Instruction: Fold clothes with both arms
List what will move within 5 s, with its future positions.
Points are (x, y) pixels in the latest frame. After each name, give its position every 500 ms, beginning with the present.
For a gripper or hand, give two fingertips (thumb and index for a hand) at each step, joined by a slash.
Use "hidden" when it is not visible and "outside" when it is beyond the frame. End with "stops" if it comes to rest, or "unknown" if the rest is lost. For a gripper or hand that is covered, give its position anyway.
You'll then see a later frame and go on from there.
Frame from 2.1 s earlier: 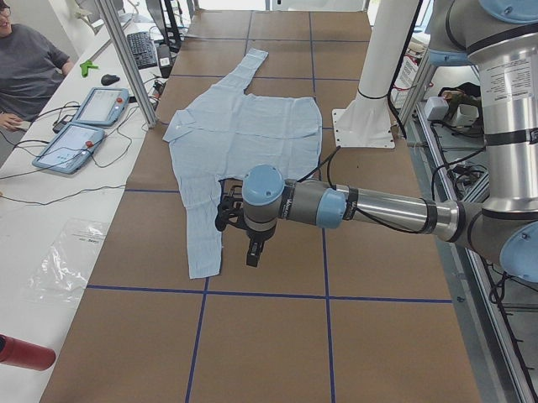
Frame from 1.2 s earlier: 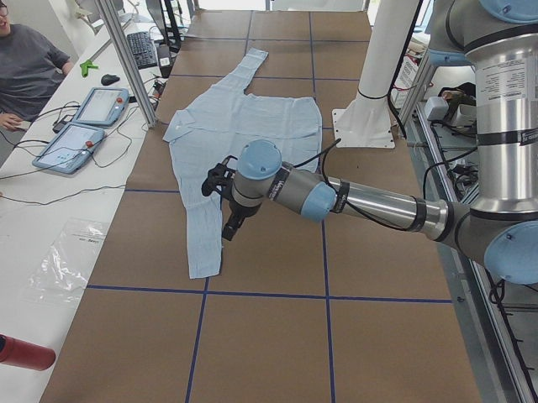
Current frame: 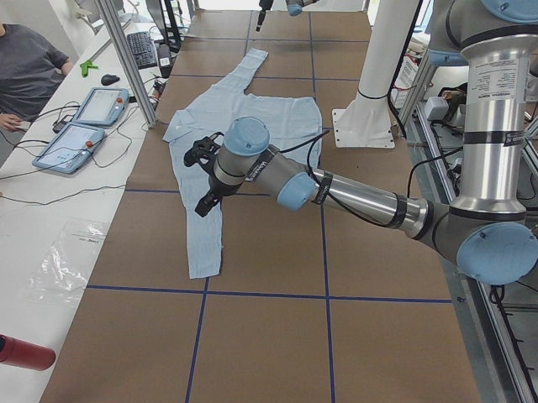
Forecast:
robot's right gripper: (258, 32)/(259, 28) (258, 46)/(259, 42) (259, 52)/(261, 48) (260, 55)/(262, 51) (260, 56)/(261, 53) (259, 56)/(259, 56) (257, 52)/(257, 52) (244, 46)/(244, 46) (228, 60)/(228, 60) (225, 80)/(225, 80) (226, 99)/(226, 99)

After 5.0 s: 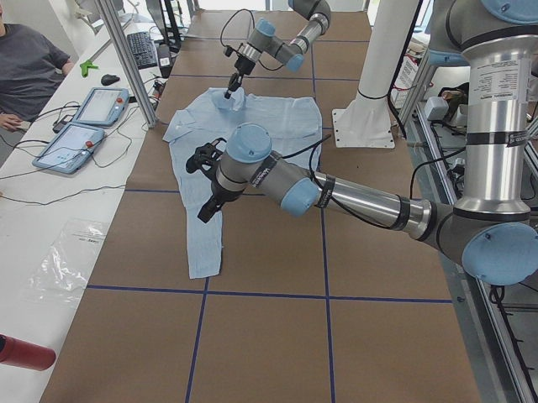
human hand on the left: (22, 120)/(20, 128) (22, 120)/(20, 128) (22, 120)/(20, 128) (22, 120)/(20, 128) (22, 120)/(20, 128) (22, 120)/(20, 128) (22, 120)/(20, 128) (22, 120)/(20, 128) (22, 120)/(20, 128) (26, 103)/(29, 105) (30, 86)/(37, 81)
robot's left gripper: (206, 218)/(226, 196) (207, 219)/(227, 198) (208, 223)/(227, 201) (207, 221)/(227, 200) (201, 222)/(220, 200) (199, 262)/(213, 236) (204, 271)/(212, 246) (207, 268)/(212, 250) (210, 268)/(214, 252) (213, 272)/(218, 256) (216, 275)/(220, 258)
robot's right gripper: (226, 98)/(226, 98) (231, 117)/(231, 117) (233, 129)/(232, 128) (231, 130)/(232, 119) (212, 94)/(217, 83) (211, 53)/(213, 44) (220, 27)/(220, 19) (228, 19)/(228, 12) (232, 18)/(232, 11) (236, 17)/(236, 10) (236, 17)/(236, 10)

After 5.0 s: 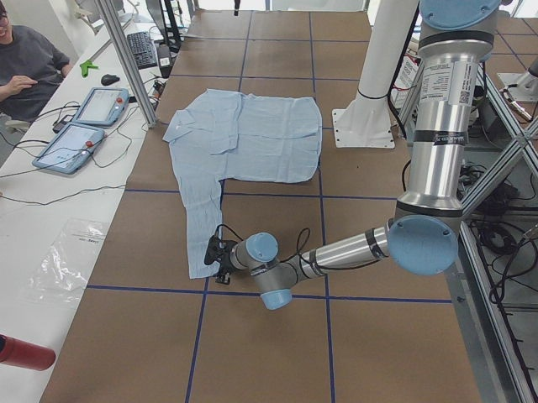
light blue long-sleeved shirt: (238, 150) (238, 150) (238, 150) (238, 150) (238, 150) (238, 150) (238, 149) (240, 146) (241, 142) (243, 138) (243, 137)
robot's left gripper: (216, 275)/(220, 258) (215, 274)/(219, 258) (214, 272)/(218, 257) (215, 272)/(218, 258) (215, 273)/(218, 259) (214, 272)/(217, 262) (217, 260)/(217, 260) (217, 214)/(217, 214) (202, 147)/(202, 147) (209, 109)/(209, 109) (227, 97)/(227, 97)

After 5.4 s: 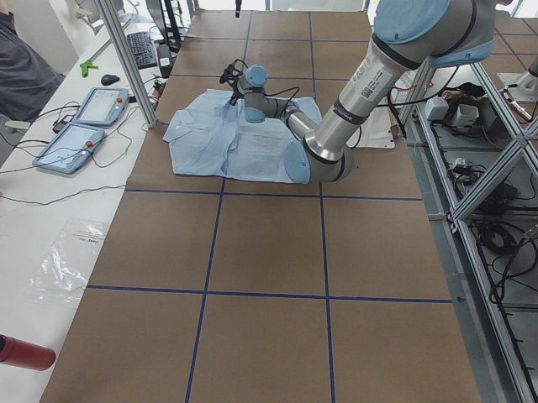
robot's left gripper: (236, 99)/(236, 99) (243, 100)/(243, 99) (242, 107)/(253, 96) (242, 121)/(256, 112) (260, 141)/(269, 125) (284, 172)/(287, 154) (296, 183)/(297, 167) (299, 185)/(299, 176) (301, 183)/(302, 177) (304, 183)/(305, 178) (305, 177)/(305, 177)
robot's right gripper: (238, 19)/(238, 12) (238, 19)/(238, 12) (239, 20)/(239, 14) (255, 38)/(257, 31) (285, 66)/(288, 59) (299, 78)/(302, 71) (300, 79)/(302, 71) (300, 79)/(303, 72) (301, 79)/(303, 72) stops

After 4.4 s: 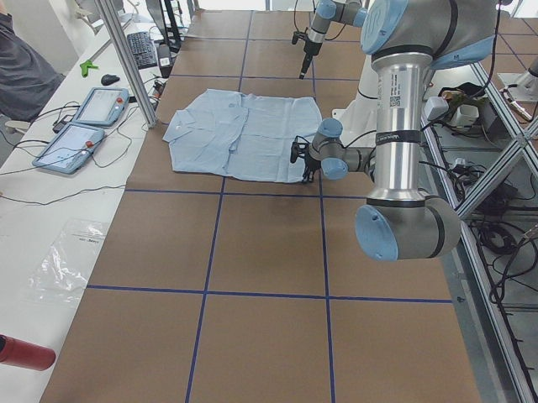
light blue long-sleeved shirt: (244, 136) (244, 136) (244, 136) (244, 135) (244, 135) (244, 134) (244, 134) (244, 134) (244, 132) (244, 130) (253, 128)
human hand on the left: outside outside outside outside outside outside outside outside outside (40, 32)/(46, 36) (59, 45)/(65, 49)
robot's left gripper: (304, 183)/(304, 178) (305, 178)/(305, 178) (304, 172)/(304, 172) (305, 170)/(305, 170) (307, 169)/(307, 169) (307, 170)/(307, 170) (307, 170)/(307, 170) (307, 169)/(307, 169) (308, 165)/(308, 165) (316, 149)/(316, 149) (331, 134)/(331, 134)
robot's right gripper: (301, 80)/(303, 72) (303, 82)/(305, 74) (304, 90)/(307, 84) (310, 97)/(312, 92) (313, 100)/(314, 96) (311, 102)/(312, 98) (308, 101)/(309, 98) (308, 101)/(308, 99) (307, 100)/(307, 100) (306, 87)/(306, 87) (317, 70)/(317, 70)

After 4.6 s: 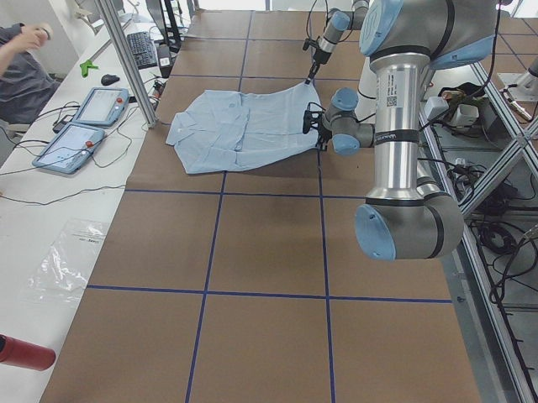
light blue long-sleeved shirt: (244, 129) (255, 128) (265, 126) (267, 126) (260, 128) (253, 130) (250, 130) (248, 130) stops
human hand on the left: (40, 32)/(46, 36) (62, 46)/(68, 51) (84, 61)/(89, 66) (92, 68)/(98, 74) (89, 69)/(95, 75) (86, 69)/(92, 76) (85, 68)/(90, 75) (84, 68)/(89, 74) (83, 67)/(88, 74) (50, 30)/(47, 28) (46, 26)/(41, 22)
human hand on the right: (42, 30)/(48, 34) (47, 33)/(50, 37) (52, 36)/(51, 40) (54, 45)/(52, 49) (53, 59)/(53, 66) (52, 74)/(53, 81) (53, 72)/(54, 79) (54, 70)/(56, 77) (55, 68)/(57, 75) (61, 69)/(63, 77) (62, 69)/(63, 77)
robot's left gripper: (317, 147)/(317, 147) (334, 132)/(334, 132) (351, 118)/(351, 118) (330, 125)/(330, 125) (289, 124)/(289, 124) (257, 125)/(257, 125) (240, 135)/(240, 134) (228, 157)/(228, 157) (222, 160)/(222, 160) (221, 158)/(222, 154) (241, 156)/(245, 140)
robot's right gripper: (307, 85)/(307, 85) (319, 69)/(319, 69) (326, 63)/(326, 63) (309, 69)/(309, 69) (273, 77)/(273, 77) (244, 73)/(244, 73) (232, 73)/(232, 73) (224, 89)/(224, 89) (223, 87)/(223, 87) (222, 87)/(224, 84) (222, 82)/(225, 74)

